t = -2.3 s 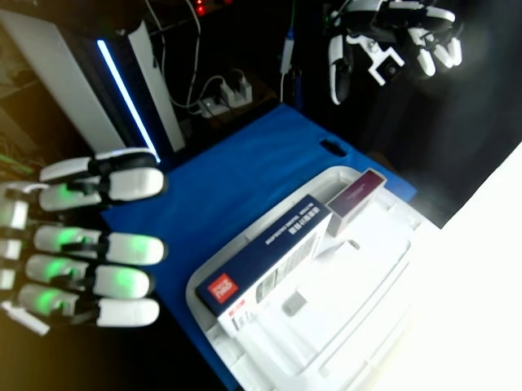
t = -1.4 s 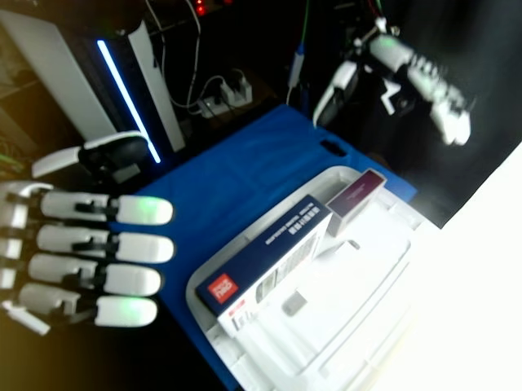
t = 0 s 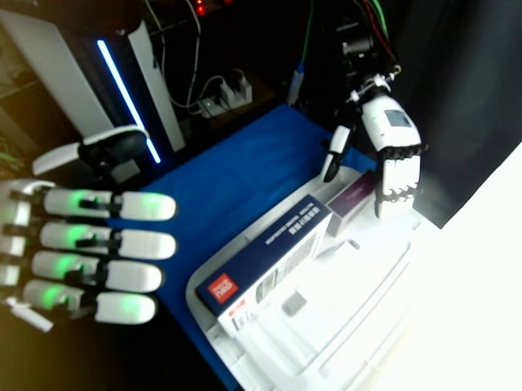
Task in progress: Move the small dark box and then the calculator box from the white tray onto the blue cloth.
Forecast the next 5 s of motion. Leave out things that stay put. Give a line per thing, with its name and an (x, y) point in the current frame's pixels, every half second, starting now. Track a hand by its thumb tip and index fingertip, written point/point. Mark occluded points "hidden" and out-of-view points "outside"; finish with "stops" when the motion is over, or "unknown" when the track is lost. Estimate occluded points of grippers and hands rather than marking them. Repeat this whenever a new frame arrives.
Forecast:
small dark mouse box: (356, 203) (349, 199) (352, 167) (319, 137) (280, 129) (273, 133) (268, 139) (272, 149) (279, 159) stops
left robot hand: (146, 138)/(177, 207) (148, 134)/(180, 204) (147, 132)/(182, 203) (148, 131)/(184, 204) (150, 131)/(185, 206) (152, 131)/(187, 204) (152, 131)/(188, 204) (153, 133)/(189, 201) (162, 141)/(201, 207) (191, 173)/(250, 257) (221, 204)/(300, 307)
right robot hand: (326, 181)/(380, 218) (341, 181)/(367, 203) (346, 146)/(371, 167) (322, 119)/(335, 139) (291, 116)/(293, 136) (282, 120)/(283, 142) (276, 124)/(277, 150) (275, 128)/(286, 156) (275, 127)/(306, 150) (281, 120)/(322, 129) (288, 114)/(337, 108)

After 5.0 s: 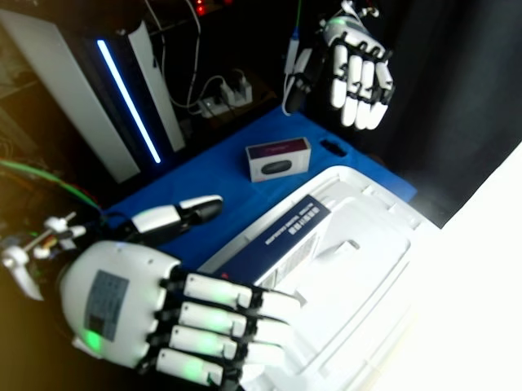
blue and white calculator box: (264, 262) (263, 261) (261, 261) (266, 230) (256, 186) (241, 172) (225, 169) (215, 174) (217, 183) (218, 191) (218, 191)
left robot hand: (221, 204)/(300, 307) (229, 234)/(297, 310) (225, 258)/(272, 298) (220, 231)/(273, 253) (212, 182)/(270, 199) (198, 164)/(253, 181) (184, 160)/(234, 177) (177, 165)/(227, 183) (184, 166)/(244, 187) (190, 160)/(262, 182) (179, 160)/(249, 178)
right robot hand: (288, 114)/(337, 108) (281, 117)/(327, 108) (278, 119)/(324, 110) (281, 122)/(335, 116) (297, 120)/(357, 139) (301, 123)/(366, 143) (302, 126)/(369, 143) (301, 127)/(369, 144) (300, 128)/(368, 145) (301, 127)/(370, 144) (311, 121)/(387, 134)

